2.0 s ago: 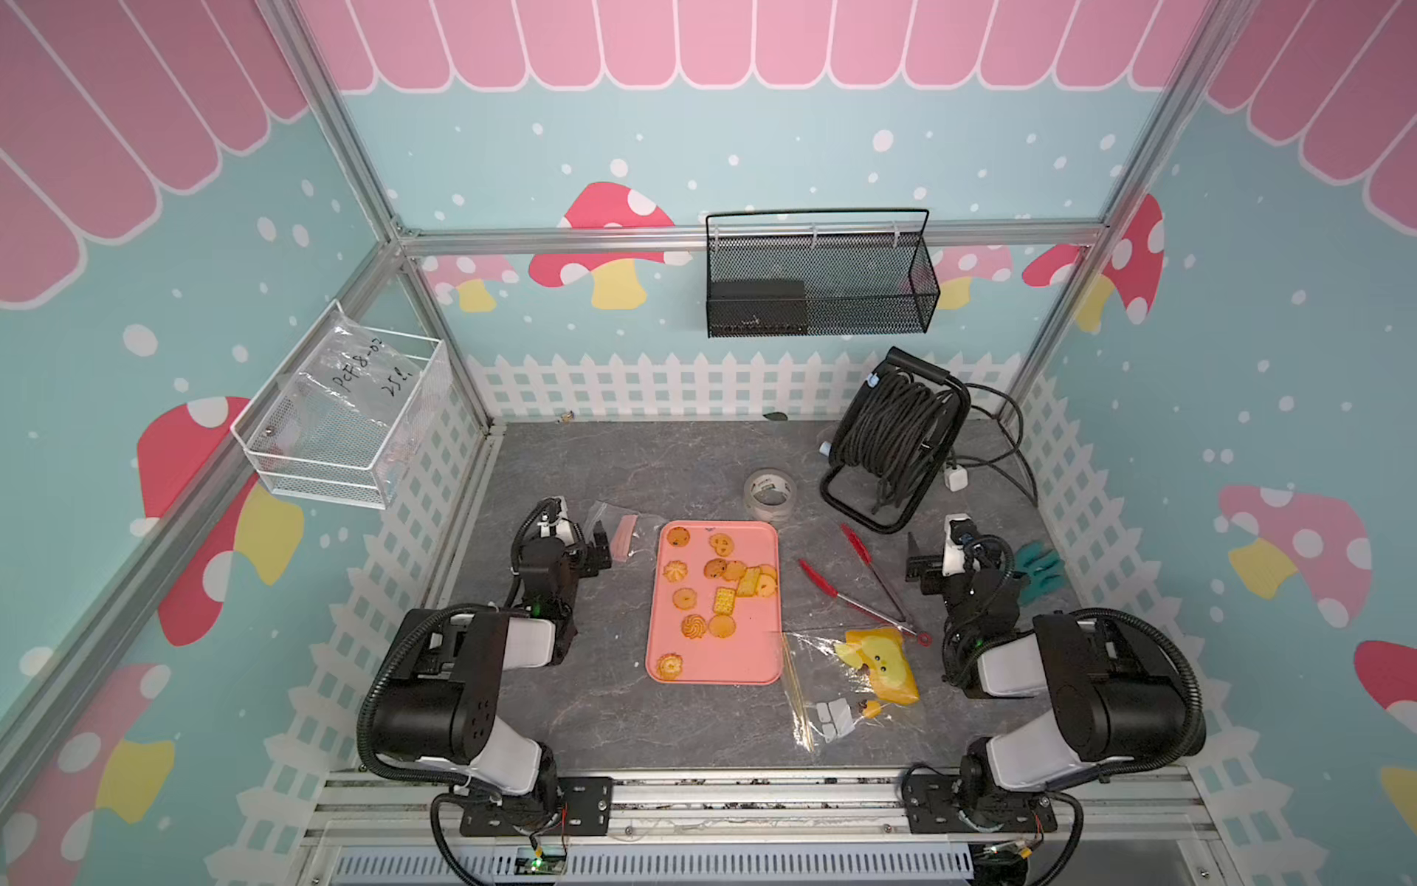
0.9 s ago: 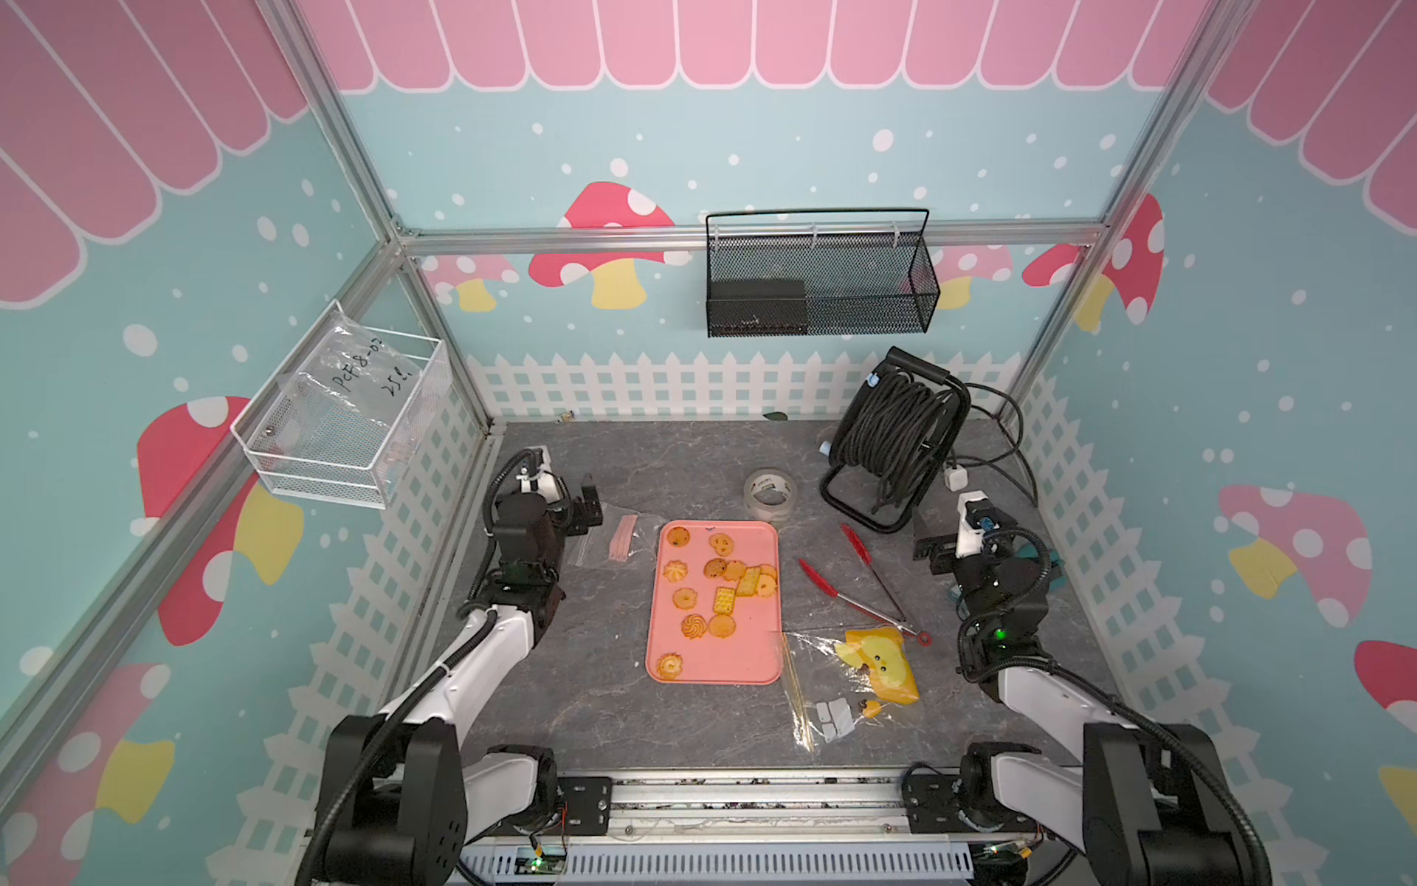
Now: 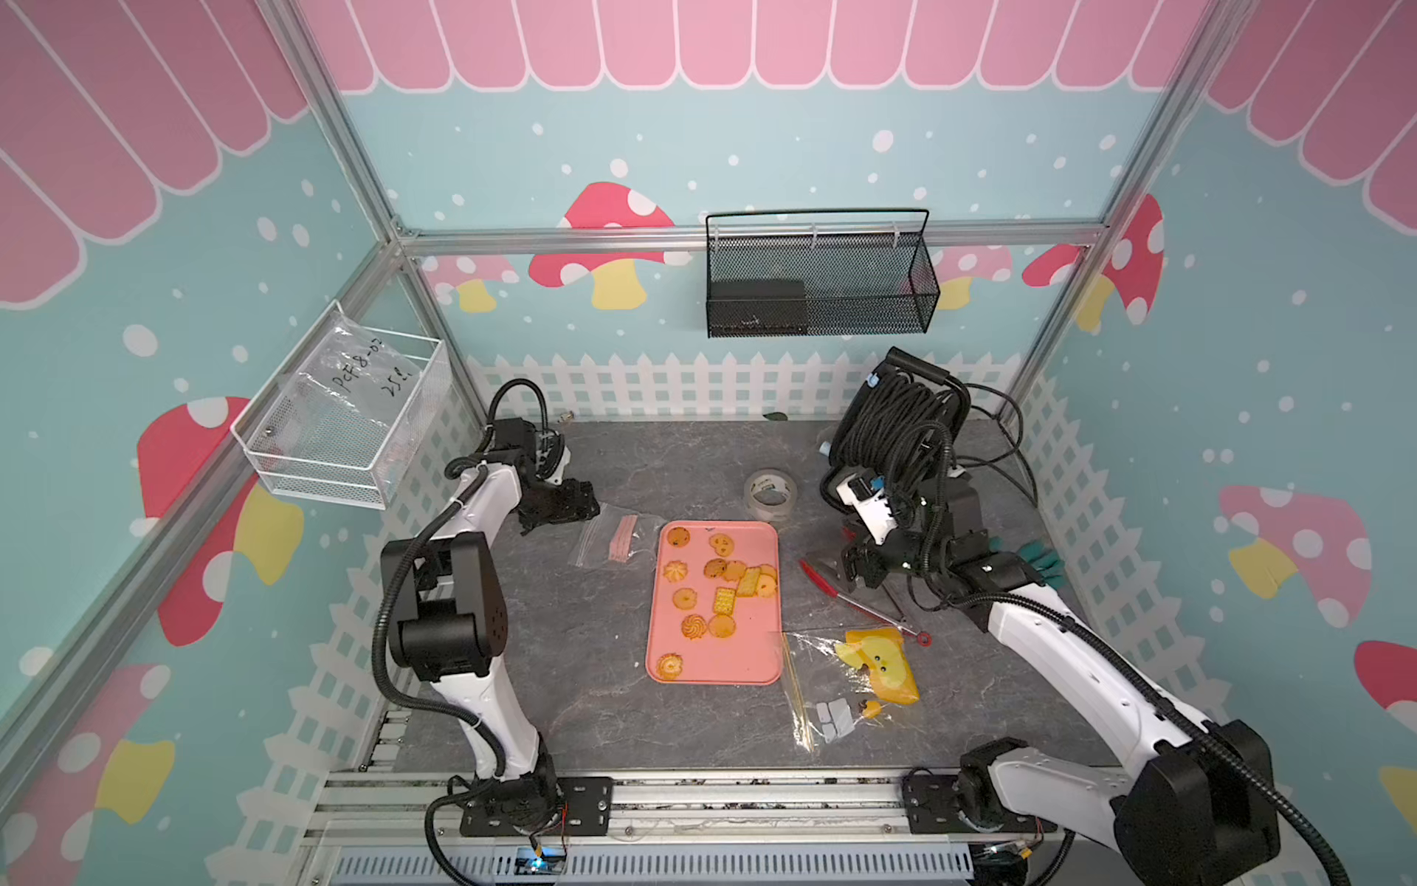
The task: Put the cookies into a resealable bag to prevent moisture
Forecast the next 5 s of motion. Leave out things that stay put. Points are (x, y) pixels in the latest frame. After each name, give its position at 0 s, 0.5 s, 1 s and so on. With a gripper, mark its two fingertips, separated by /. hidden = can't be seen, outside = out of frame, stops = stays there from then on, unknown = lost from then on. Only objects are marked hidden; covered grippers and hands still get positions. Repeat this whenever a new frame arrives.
clear resealable bag with pink label: (613, 538) (613, 538) (618, 538) (613, 525) (629, 556) (655, 554) (650, 541) (644, 534) (642, 524) stops
robot's left gripper: (560, 516)/(598, 510) (585, 529)/(611, 525) (607, 527)/(607, 527) (600, 502)/(600, 502) (637, 537)/(637, 537) (654, 528)/(654, 528) (650, 529)/(651, 528) (574, 524)/(597, 507) (613, 543)/(626, 532) (623, 526)/(623, 526) (630, 528)/(630, 528)
robot's right gripper: (807, 555)/(839, 525) (766, 563)/(794, 529) (767, 565)/(796, 533) (738, 540)/(762, 519) (653, 564)/(669, 552) (633, 556)/(646, 547) (636, 548)/(636, 548) (637, 546)/(638, 546) (636, 539)/(637, 539) (636, 541)/(639, 540) (632, 526)/(644, 519)

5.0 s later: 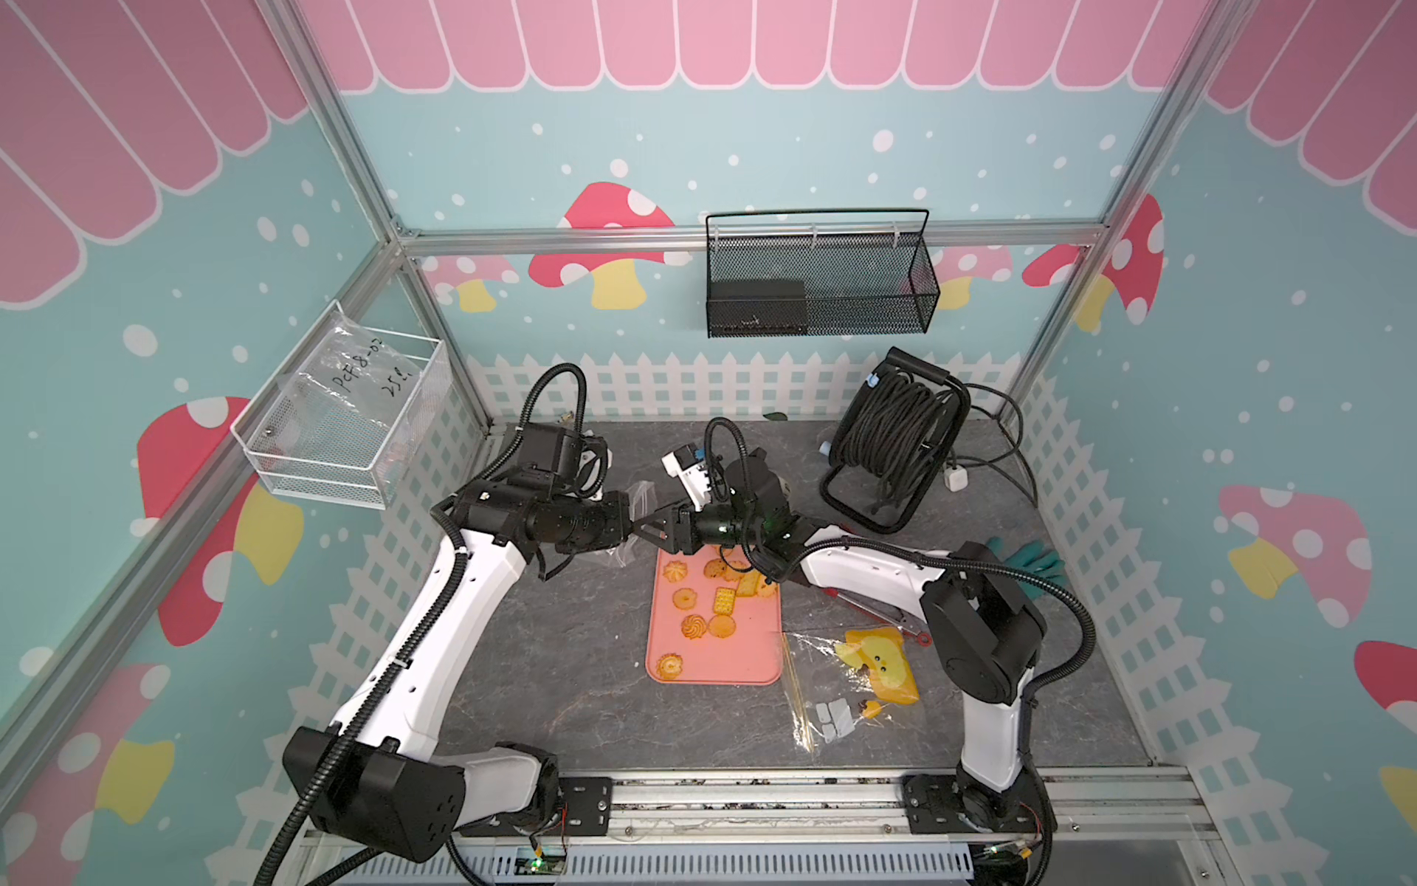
clear resealable bag with pink label: (633, 523) (618, 545) (627, 545) (622, 550) (616, 583) (628, 590) stops
robot's left gripper: (630, 528)/(630, 528) (620, 531)/(620, 531) (625, 532)/(625, 532) (582, 542)/(582, 542) (595, 559)/(595, 559) (618, 571)/(618, 571) (634, 572)/(634, 572) stops
robot's right gripper: (632, 526)/(644, 519) (633, 527)/(647, 522) (626, 529)/(634, 526) (637, 539)/(638, 539) (632, 571)/(633, 571) (659, 592)/(669, 584) (736, 564)/(763, 530) (849, 600)/(889, 569) (862, 618)/(897, 589) (855, 606)/(881, 584) (863, 583)/(886, 563)

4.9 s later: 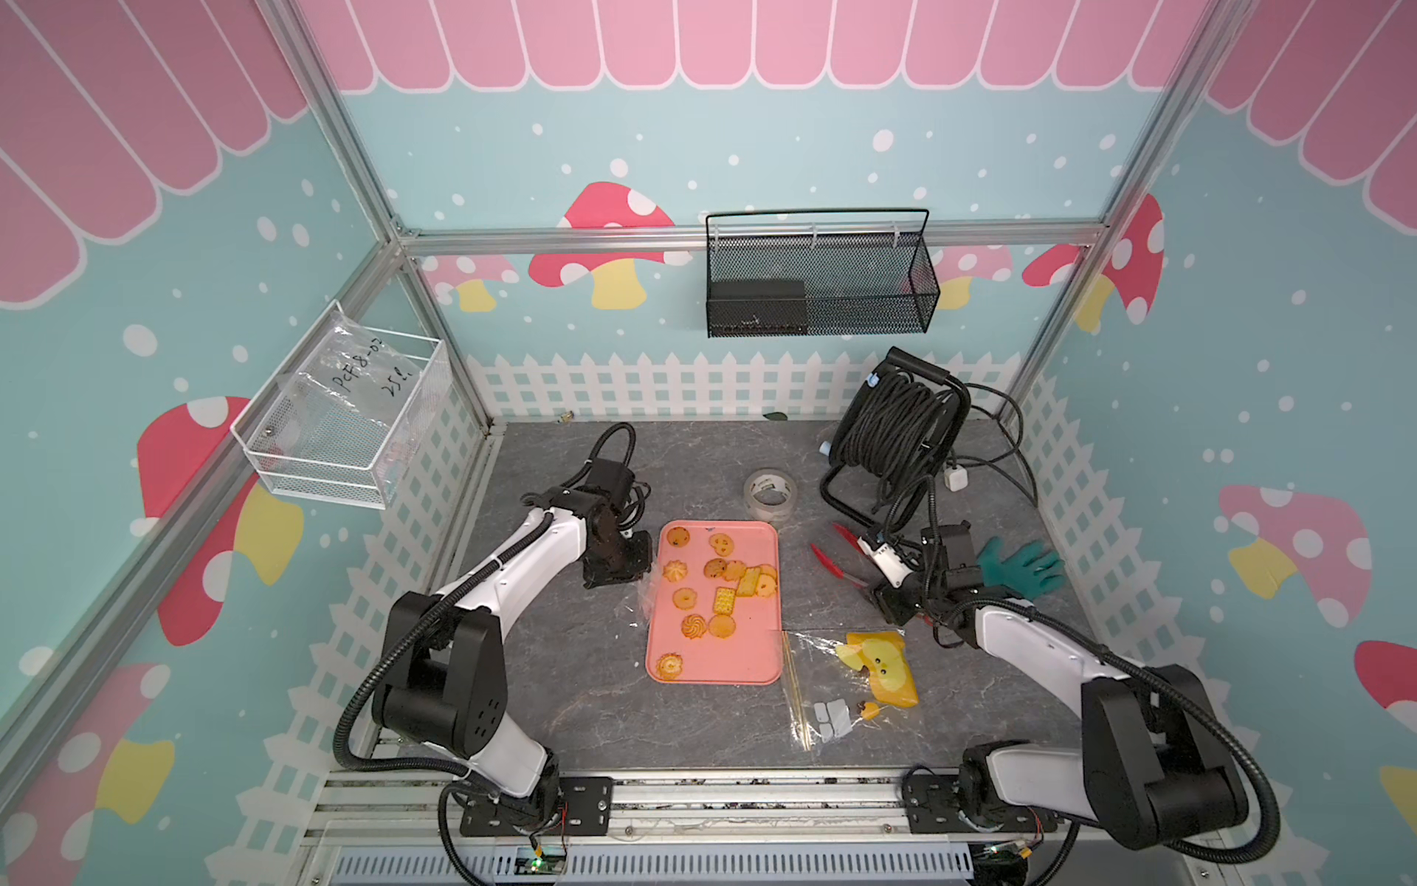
red-tipped metal tongs: (868, 578) (846, 560) (797, 606) (787, 621) (788, 625) (780, 625) (769, 621) (737, 592) (719, 580) (712, 575) (740, 603)
round golden cookie: (722, 625) (722, 625) (722, 625) (722, 625) (721, 624) (720, 623) (715, 618) (680, 583) (660, 569) (650, 593) (649, 602)
robot's right gripper: (862, 592)/(886, 572) (845, 580)/(863, 557) (794, 628)/(801, 595) (794, 644)/(798, 609) (799, 650)/(803, 616) (781, 647)/(785, 614) (782, 633)/(785, 608) (749, 604)/(755, 582) (730, 592)/(736, 573) (720, 603)/(728, 574) (758, 599)/(770, 569)

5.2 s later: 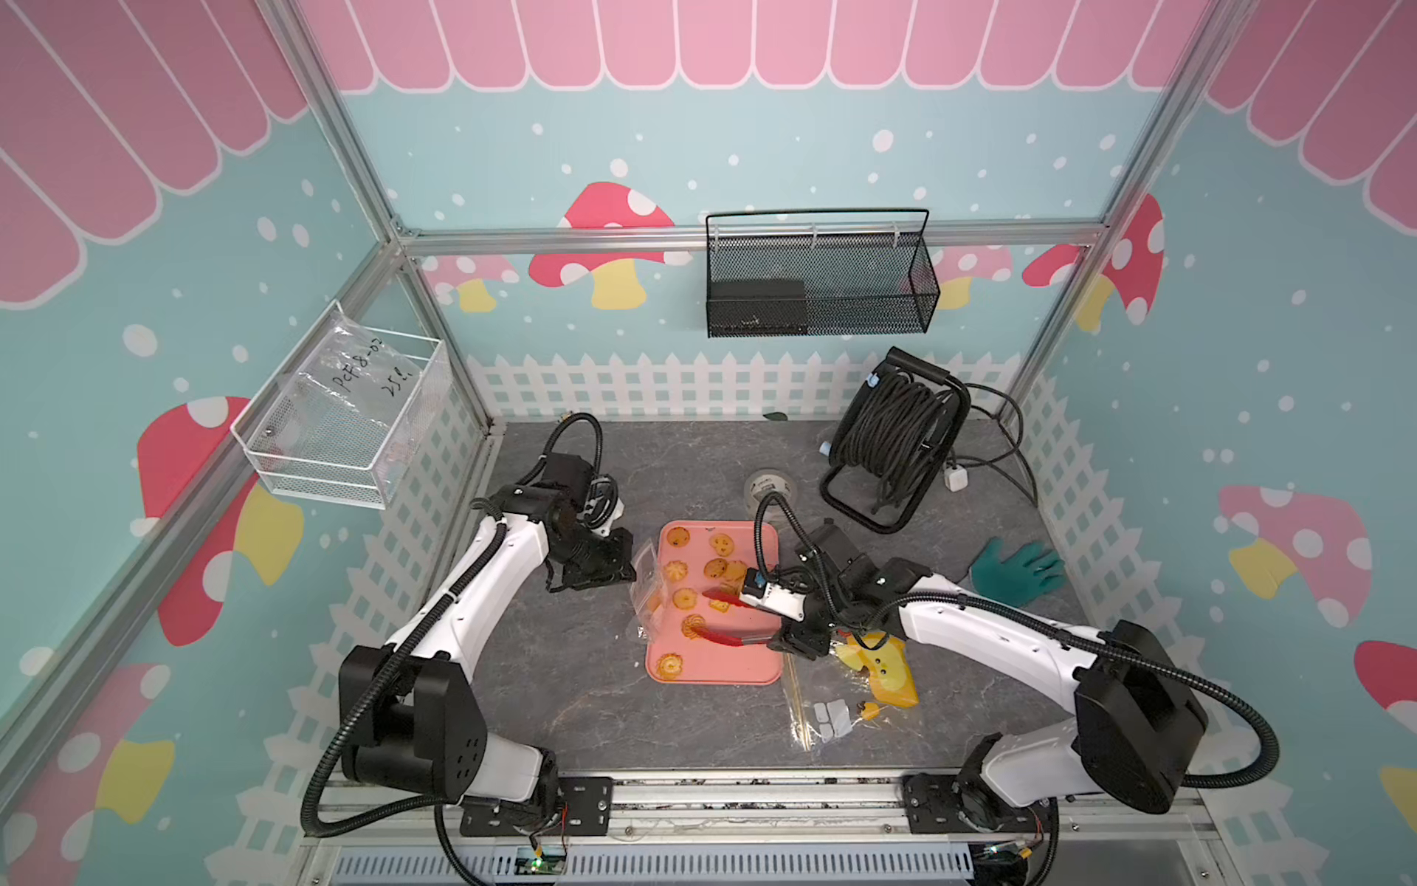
red-tipped metal tongs: (759, 622) (744, 627) (748, 625) (727, 568) (711, 571) (716, 570) (744, 590) (728, 597) (728, 605) (722, 591) (715, 576)
round golden cookie: (693, 627) (693, 627) (695, 627) (667, 554) (650, 564) (655, 598) stops
round golden cookie: (684, 598) (684, 598) (684, 598) (684, 598) (684, 598) (684, 598) (684, 598) (684, 599) (682, 605) (671, 585) (660, 565)
robot's right gripper: (770, 645)/(779, 611) (754, 646)/(759, 615) (762, 639)/(765, 616) (753, 569)/(760, 551) (724, 586)/(729, 569) (726, 586)/(734, 559) (760, 622)/(768, 593) (741, 617)/(747, 585) (743, 619)/(747, 596) (761, 584)/(769, 563) (724, 579)/(731, 561)

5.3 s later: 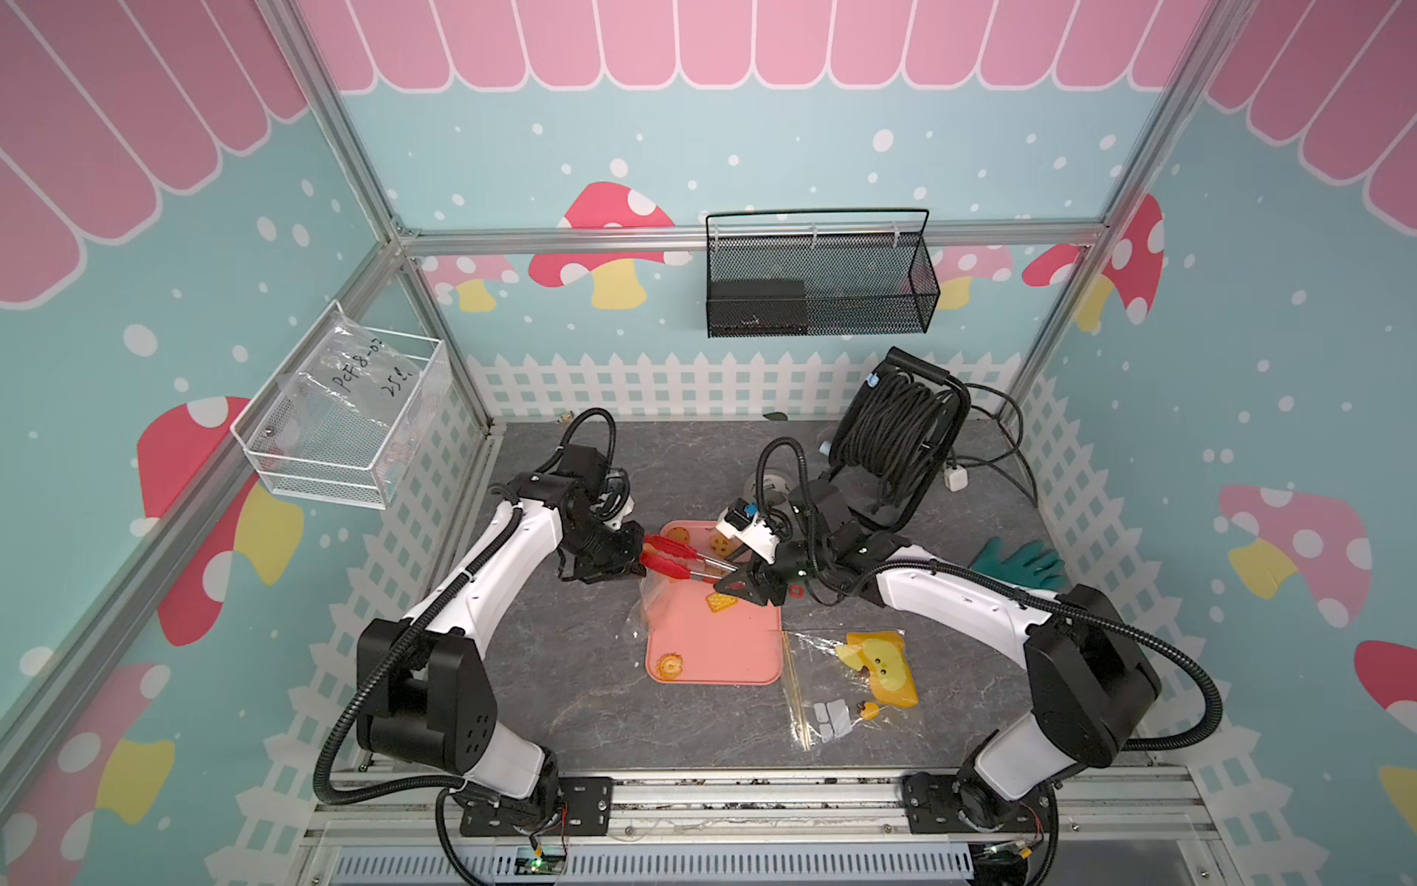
round golden cookie: (653, 552) (646, 574) (638, 594) stops
round golden cookie: (675, 571) (675, 571) (675, 572) (673, 578) (675, 572) (679, 570) (676, 571) (658, 587) (644, 598) stops
robot's right gripper: (715, 586)/(723, 565) (753, 566)/(766, 539) (740, 595)/(750, 566) (732, 599)/(739, 570) (734, 595)/(740, 568) (742, 585)/(747, 564) (752, 586)/(759, 565) (724, 577)/(732, 556) (751, 548)/(763, 522) (746, 562)/(756, 535) (732, 567)/(741, 540)

